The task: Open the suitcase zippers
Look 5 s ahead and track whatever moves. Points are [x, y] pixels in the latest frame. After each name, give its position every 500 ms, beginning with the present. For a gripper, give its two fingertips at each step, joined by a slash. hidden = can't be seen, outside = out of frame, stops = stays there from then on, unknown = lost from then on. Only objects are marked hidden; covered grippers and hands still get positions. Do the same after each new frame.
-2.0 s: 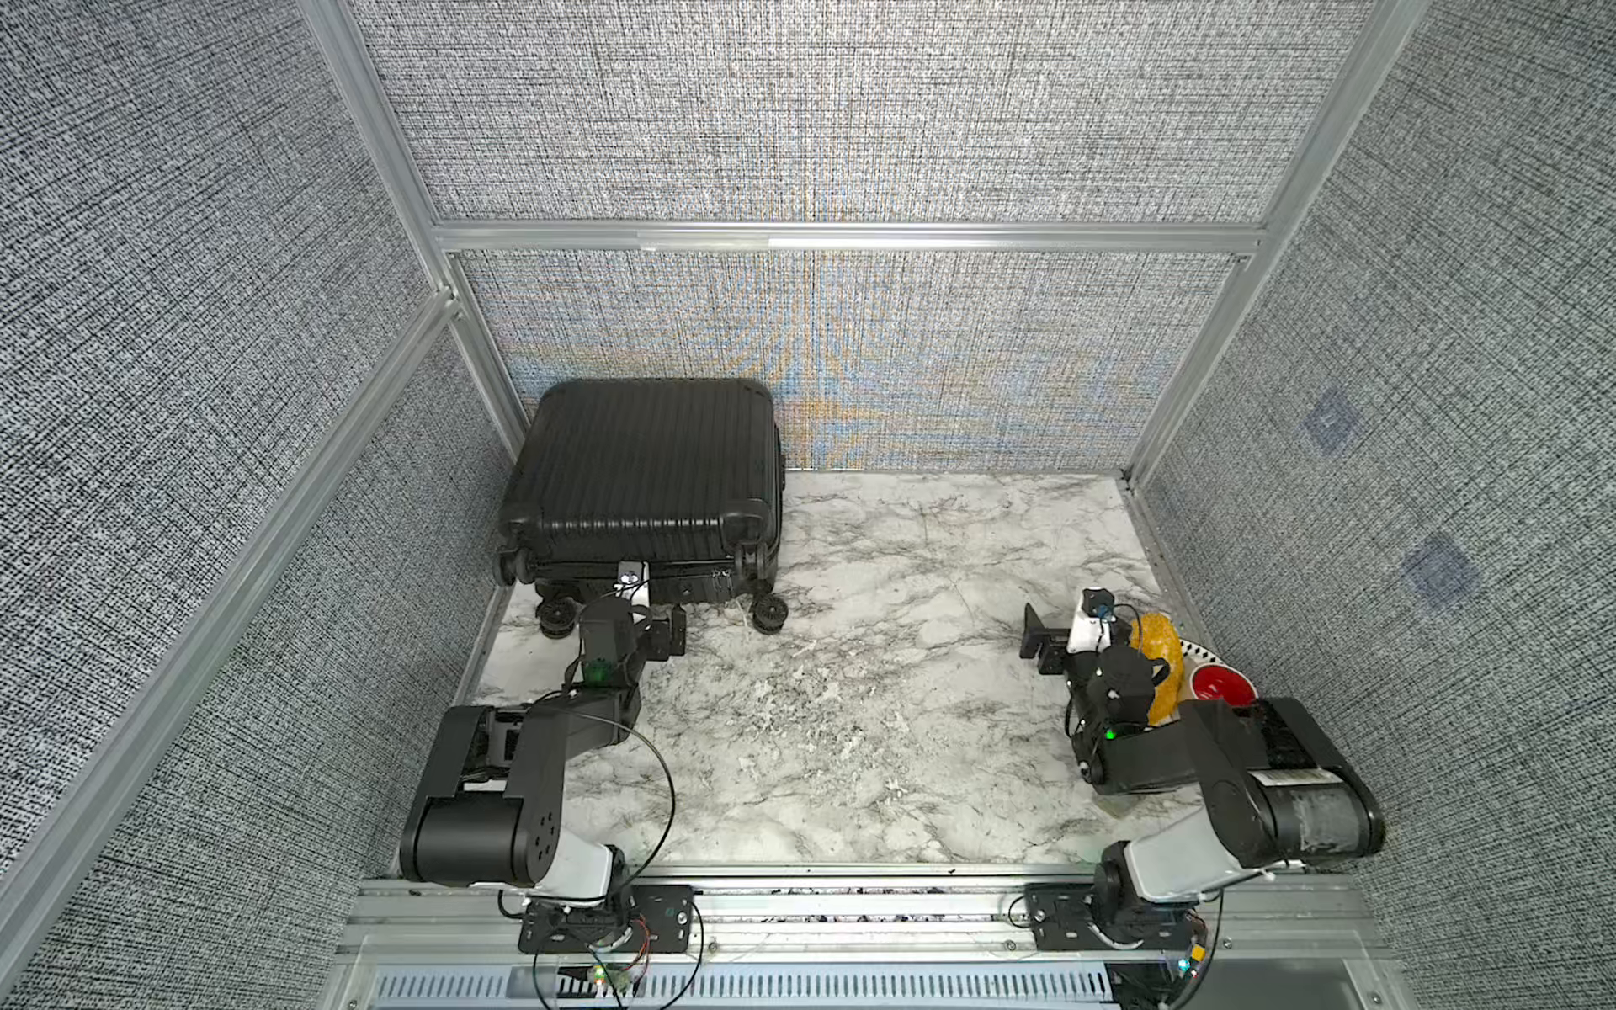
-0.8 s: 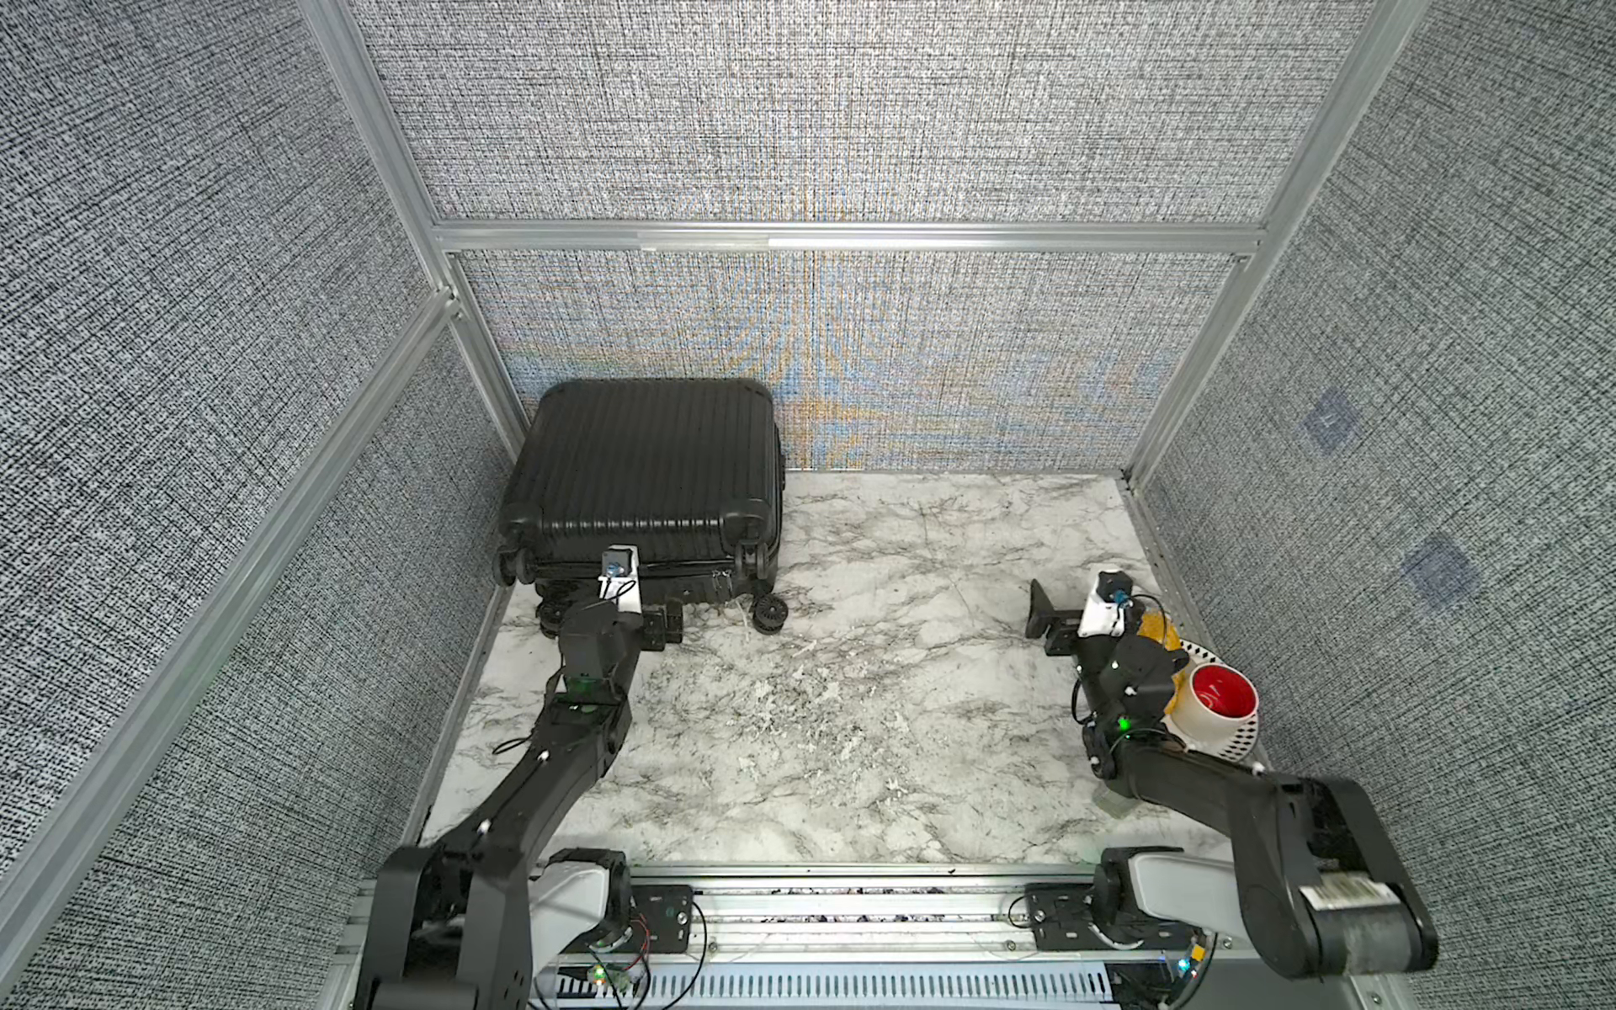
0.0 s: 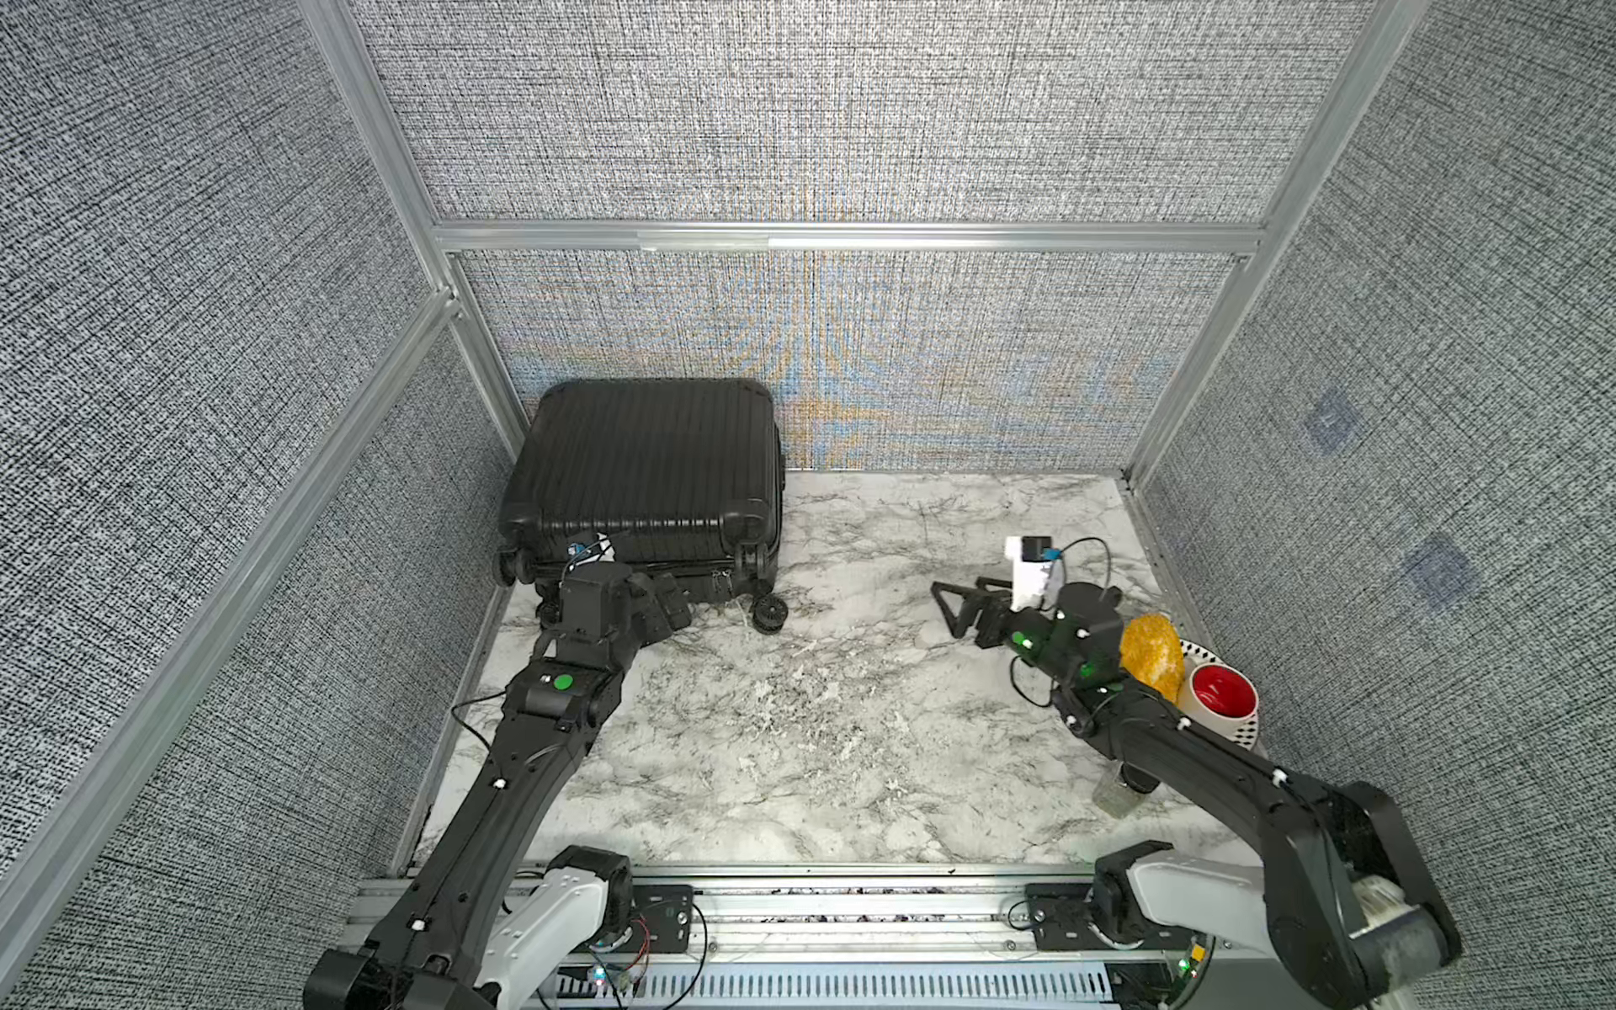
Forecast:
black hard-shell suitcase: [644, 497] [644, 497] [644, 497] [645, 498] [686, 510] [770, 523] [800, 525] stops
robot's left gripper: [611, 607]/[675, 582] [504, 591]/[568, 546] [451, 611]/[516, 561] [460, 618]/[525, 570] [546, 594]/[612, 567] [642, 572]/[706, 563] [653, 560]/[720, 555] [757, 580]/[821, 588] [797, 576]/[861, 586] stops
robot's right gripper: [935, 585]/[977, 581] [792, 593]/[837, 575] [723, 564]/[777, 553] [729, 542]/[764, 536] [783, 545]/[810, 543] [882, 576]/[909, 579] [934, 600]/[992, 593] [959, 670]/[989, 665] [922, 648]/[931, 644] [901, 632]/[908, 628] [884, 634]/[890, 630]

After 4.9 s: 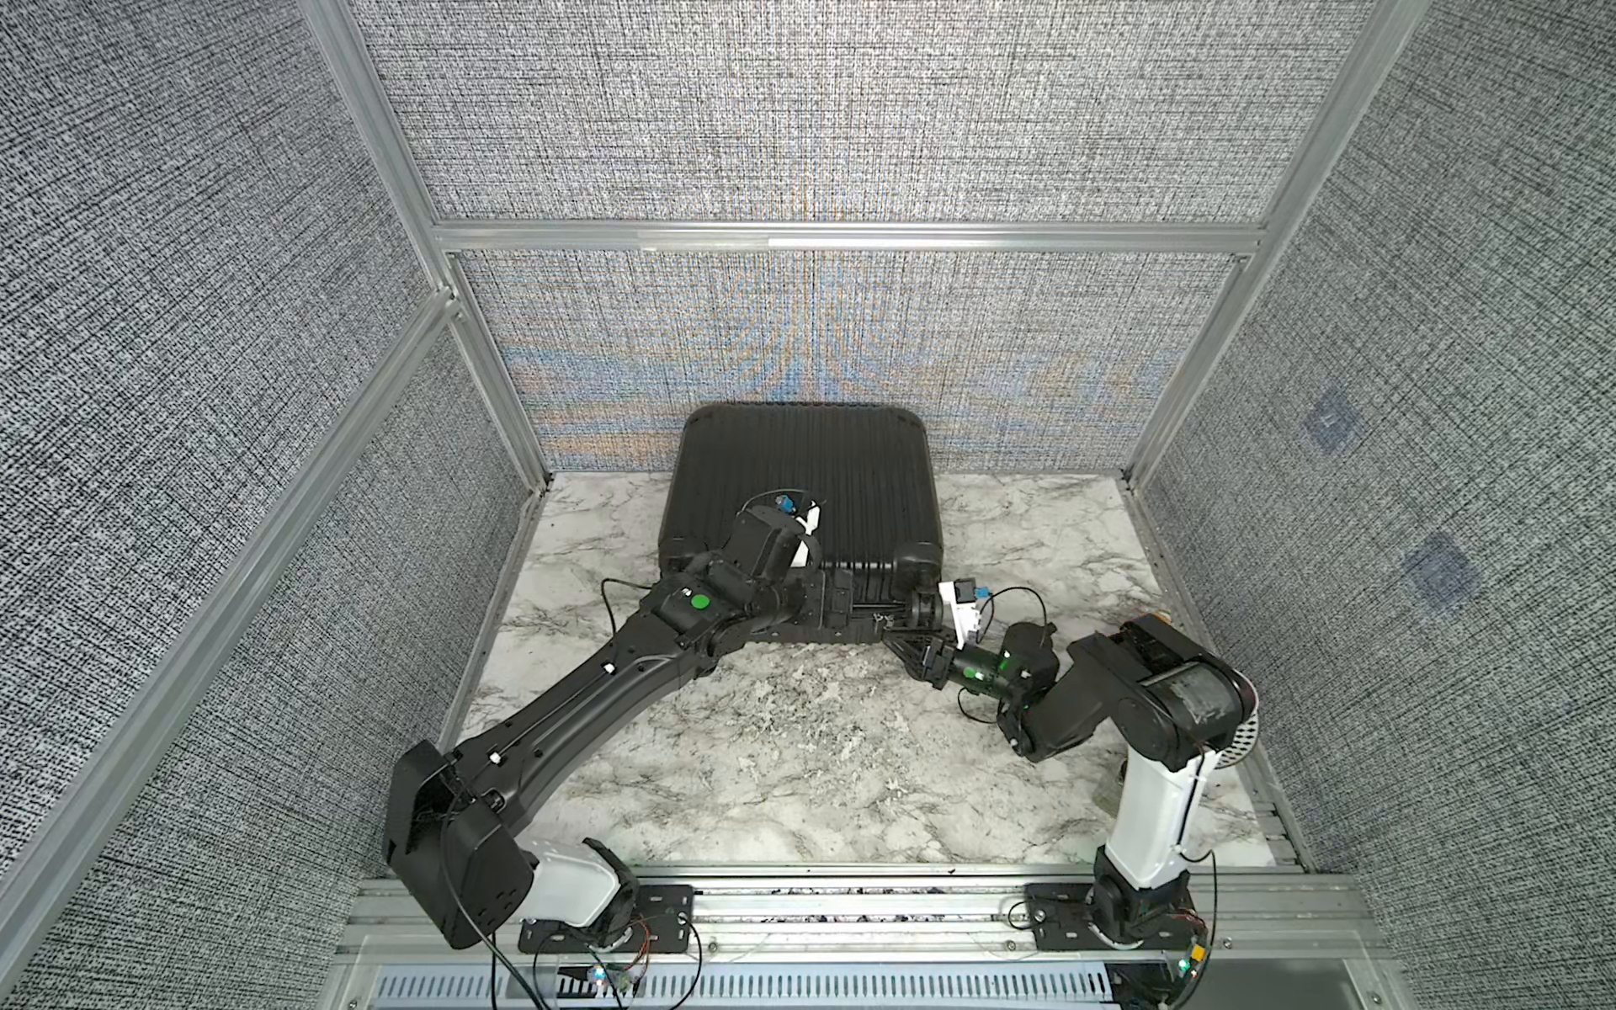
robot's left gripper: [793, 578]/[857, 588] [791, 579]/[855, 589] [791, 577]/[855, 587] [790, 577]/[855, 587] [789, 580]/[853, 591] [826, 595]/[886, 610] [918, 626]/[973, 633] [898, 620]/[950, 621] [906, 615]/[946, 615] [891, 625]/[930, 628] [890, 636]/[913, 642]
robot's right gripper: [885, 635]/[891, 631] [885, 631]/[891, 628] [894, 627]/[899, 624] [890, 624]/[895, 621] [891, 619]/[893, 618] [902, 625]/[902, 625] [906, 630]/[907, 630] [907, 630]/[907, 630] [911, 635]/[911, 634] [924, 639]/[925, 639] [935, 639]/[936, 638]

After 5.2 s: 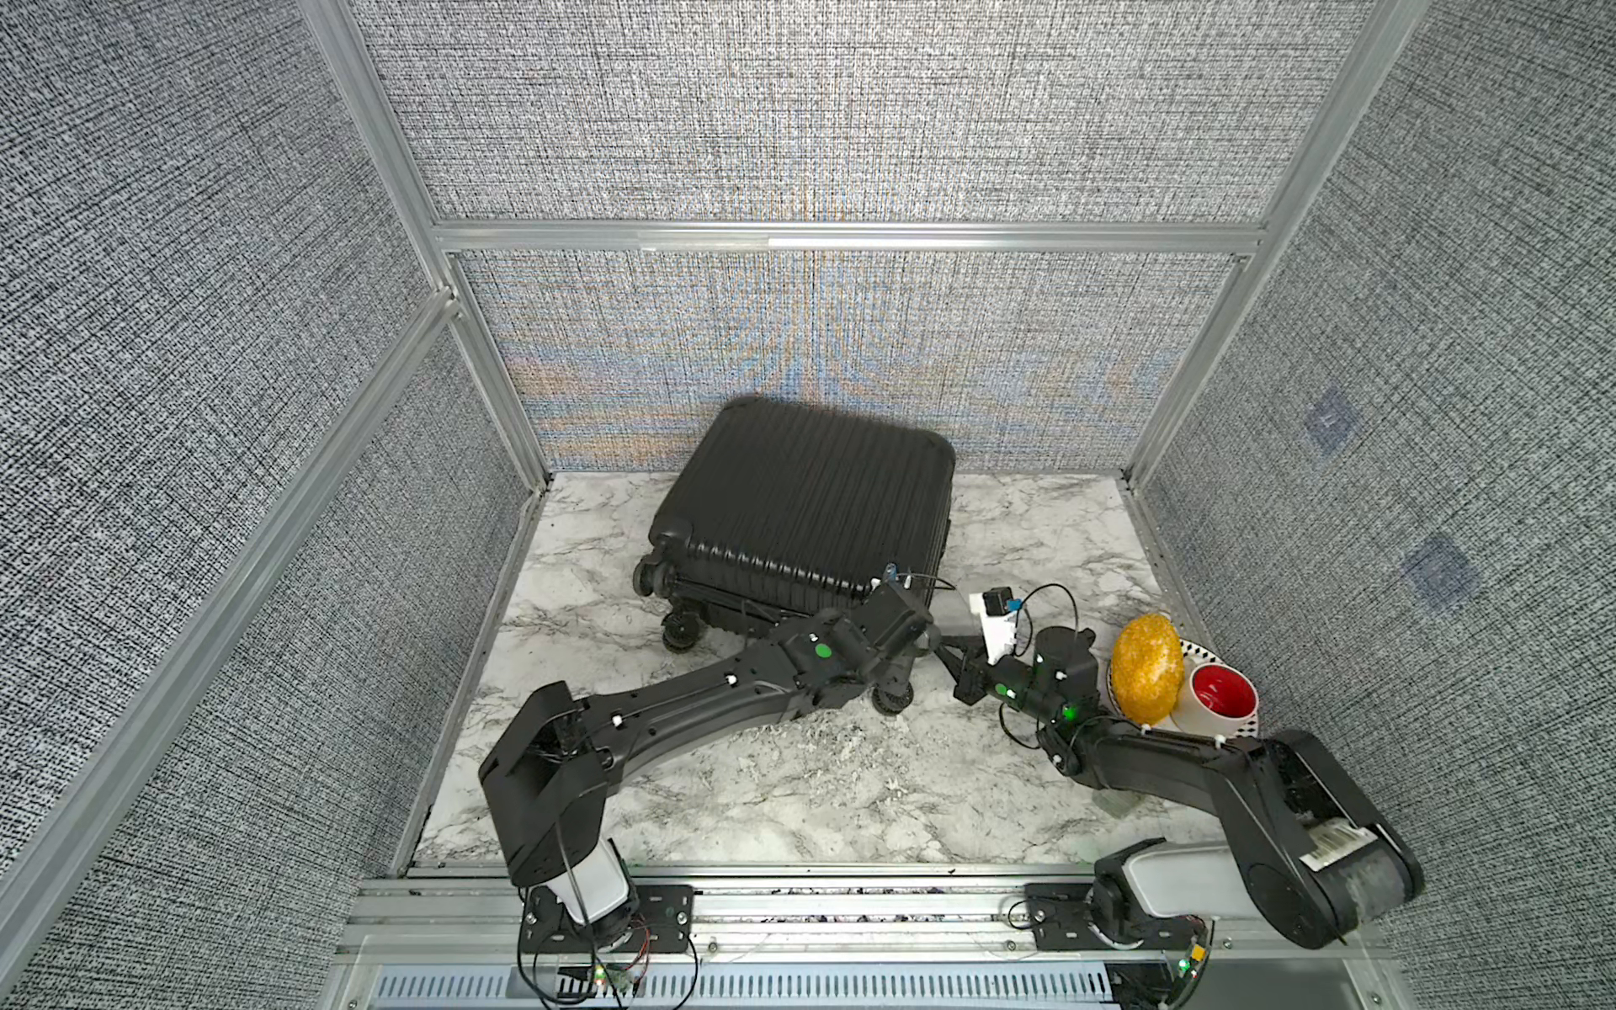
black hard-shell suitcase: [800, 533] [798, 533] [799, 535] [800, 535] [799, 538] [828, 534] [849, 531] [856, 533] [860, 532] [873, 530] [881, 530]
robot's left gripper: [874, 637]/[902, 647] [827, 649]/[854, 663] [809, 660]/[835, 676] [809, 662]/[835, 677] [775, 652]/[817, 671] [687, 626]/[755, 631] [674, 603]/[742, 598] [794, 567]/[858, 585] [774, 577]/[837, 593] [760, 594]/[822, 610] [694, 611]/[757, 605]
robot's right gripper: [932, 640]/[932, 640] [923, 626]/[924, 625] [948, 587]/[949, 587] [976, 546]/[977, 545] [973, 549]/[974, 549] [943, 622]/[943, 622] [929, 655]/[930, 655] [938, 658]/[939, 658] [960, 657]/[962, 657] [997, 650]/[998, 650] [992, 644]/[993, 644]

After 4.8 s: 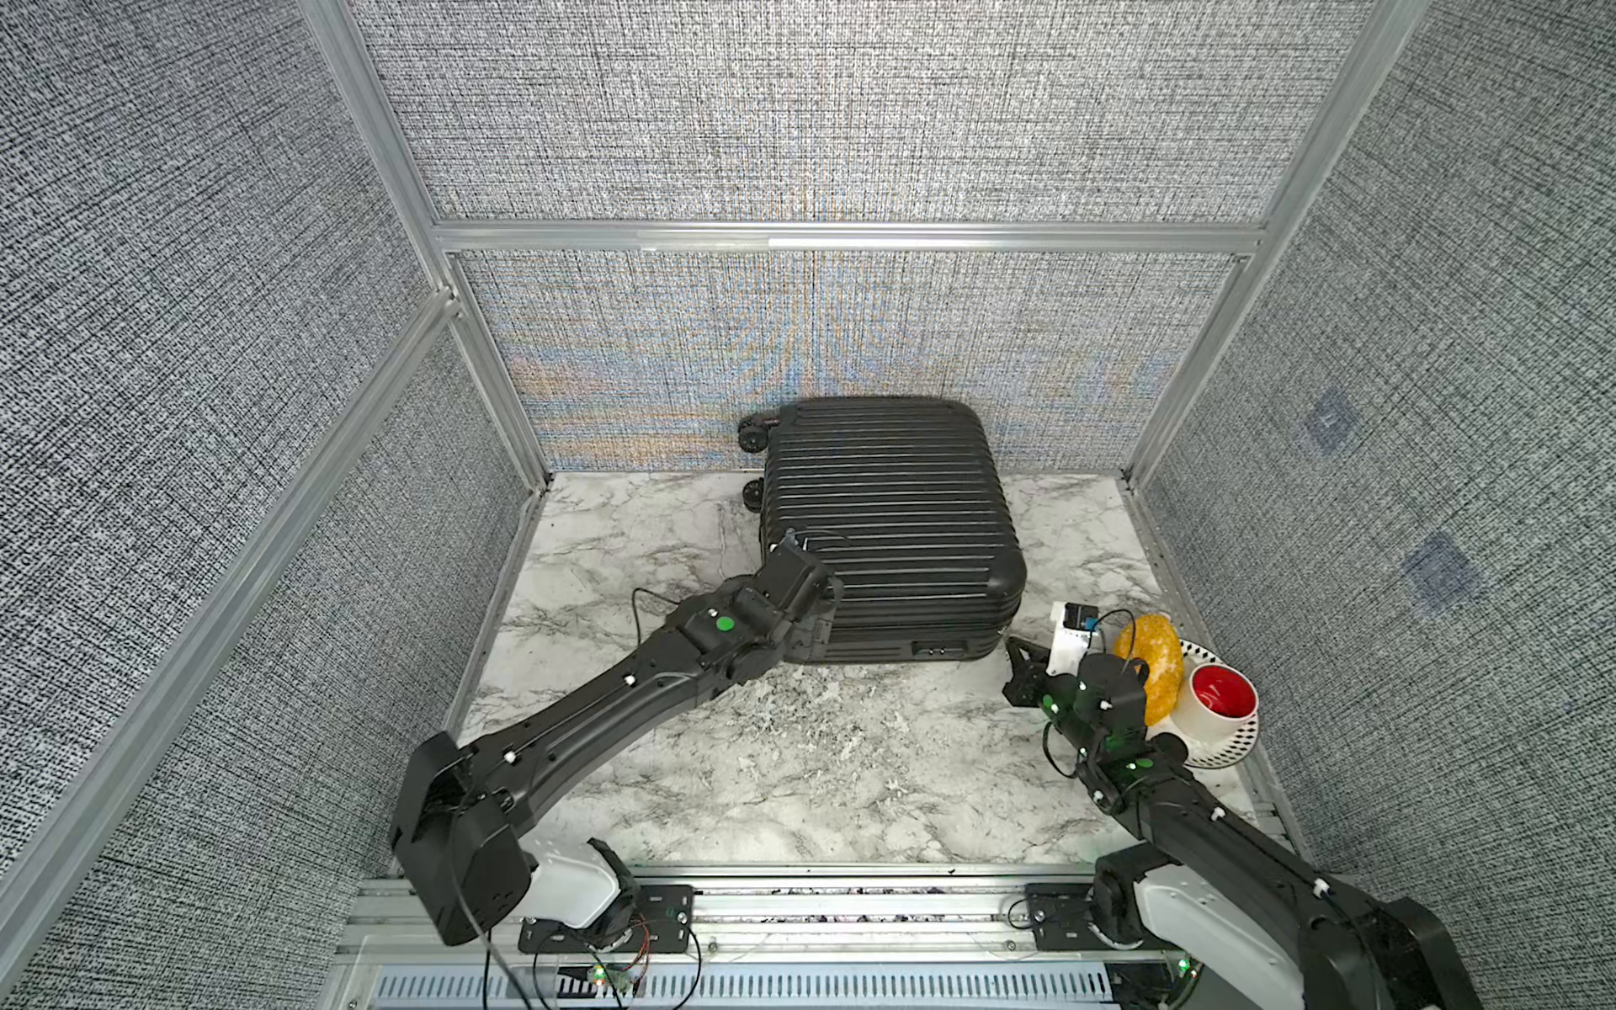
robot's left gripper: [753, 598]/[817, 614] [696, 622]/[761, 616] [686, 601]/[747, 608] [703, 588]/[757, 595] [711, 587]/[750, 594] [732, 609]/[743, 616] [706, 587]/[763, 602] [715, 583]/[768, 594] [723, 579]/[756, 586] stops

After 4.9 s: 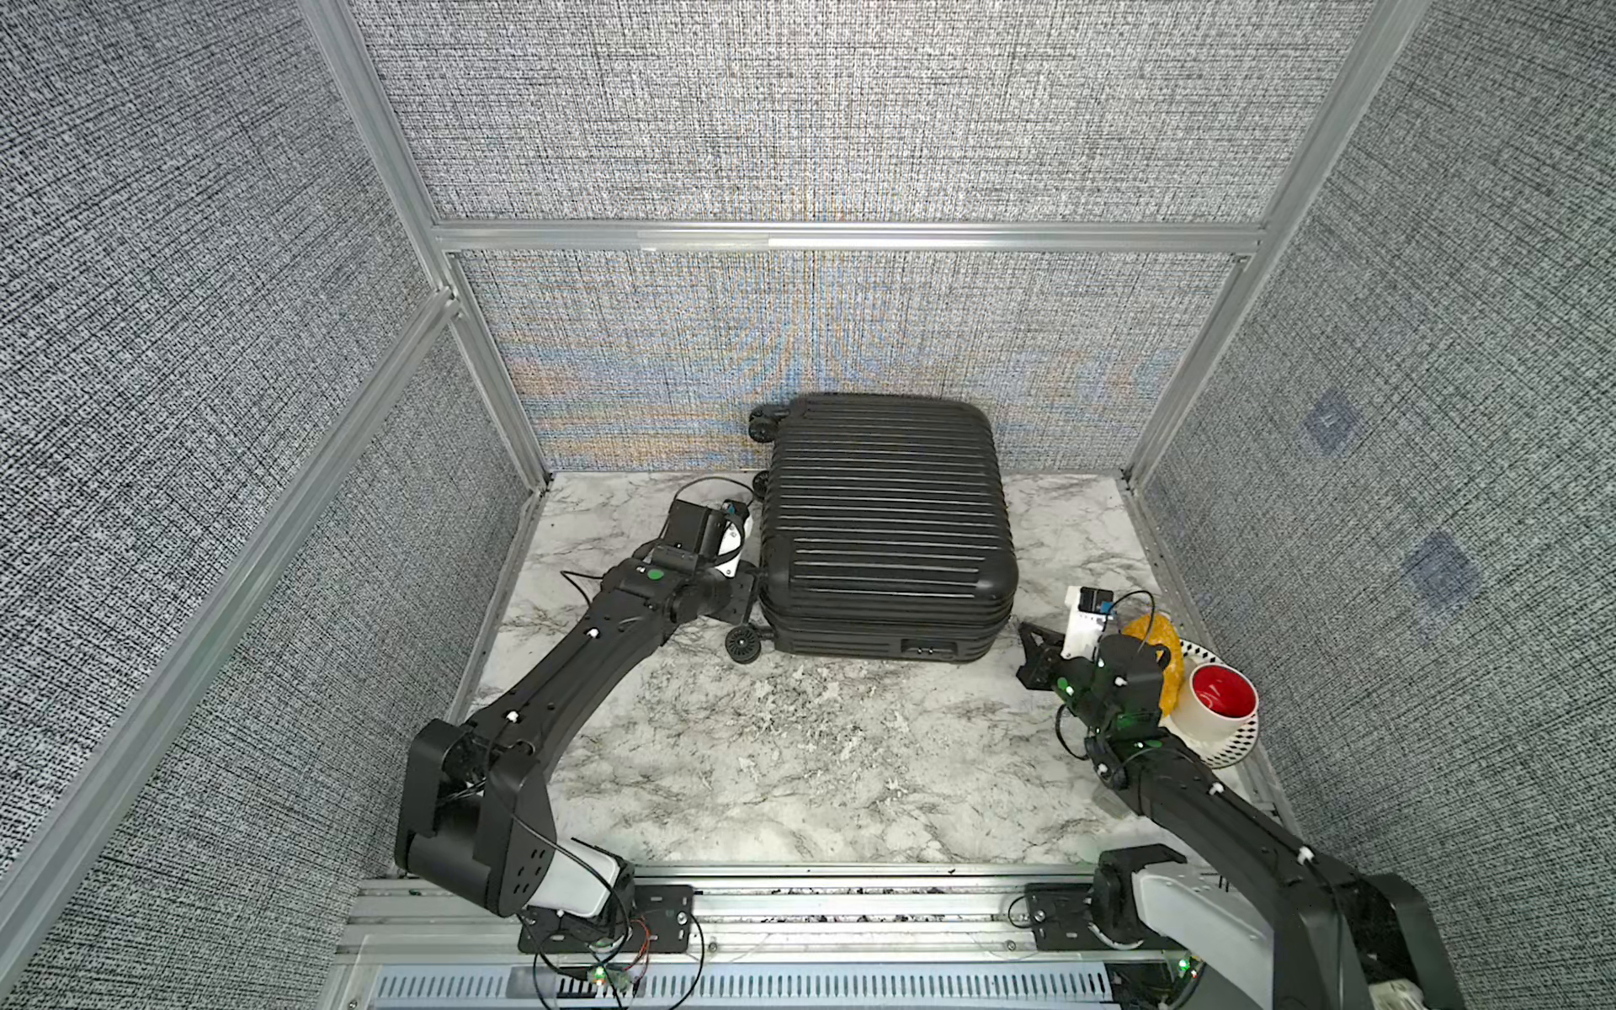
black hard-shell suitcase: [884, 528] [879, 518] [860, 521] [845, 525] [836, 532] [831, 535] [829, 534] [824, 534] stops
robot's left gripper: [724, 584]/[755, 593] [727, 583]/[757, 591] [703, 574]/[755, 586] [687, 556]/[754, 564] [779, 571]/[846, 597] [810, 564]/[877, 590] [784, 566]/[853, 587] [780, 569]/[849, 590] [773, 570]/[843, 590] [774, 570]/[843, 594] [819, 590]/[881, 627]
robot's right gripper: [1022, 626]/[1023, 626] [1020, 578]/[1021, 578] [1003, 564]/[1003, 564] [947, 628]/[947, 628] [932, 663]/[933, 663] [947, 642]/[965, 635] [922, 649]/[936, 636] [902, 657]/[910, 647] [903, 645]/[905, 644] [887, 664]/[888, 663] [879, 678]/[879, 678]

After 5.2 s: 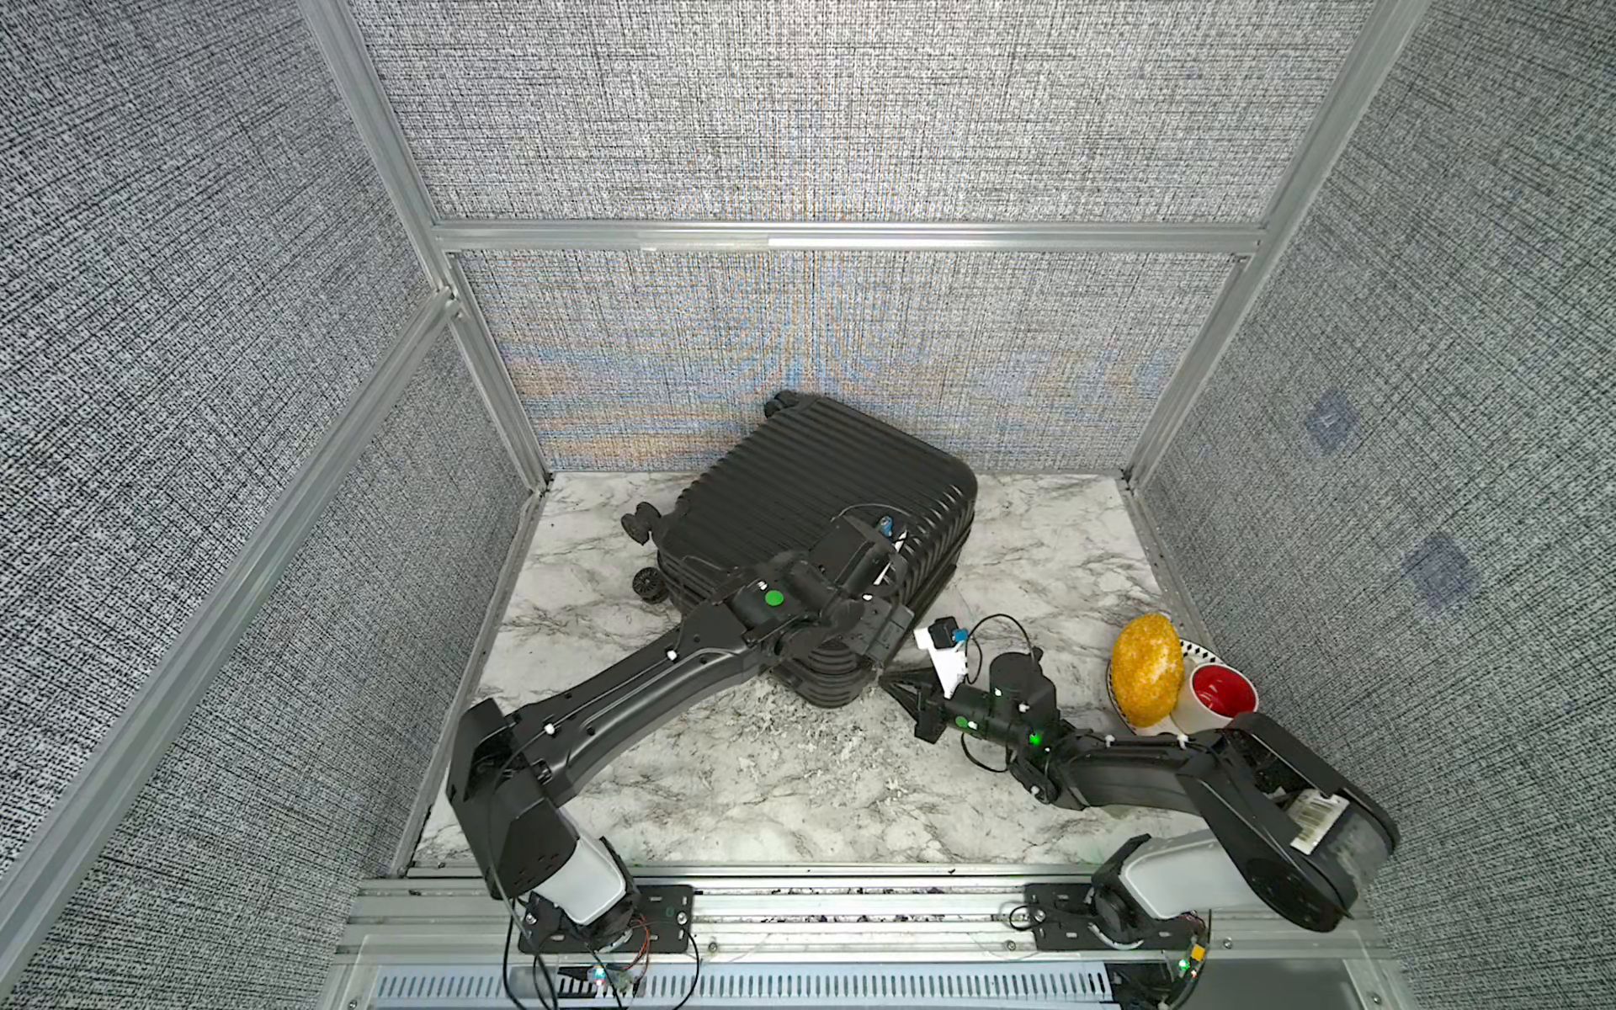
robot's left gripper: [837, 576]/[897, 616] [823, 577]/[879, 620] [815, 585]/[873, 626] [808, 586]/[866, 628] [780, 591]/[839, 630] stops
robot's right gripper: [880, 679]/[881, 678] [894, 676]/[895, 676] [916, 653]/[917, 653] [896, 675]/[912, 660] [876, 673]/[889, 652] [851, 682]/[860, 660] [840, 692]/[847, 671] [840, 688]/[844, 678] [838, 680]/[842, 672] [837, 678]/[838, 677] [871, 656]/[873, 656]

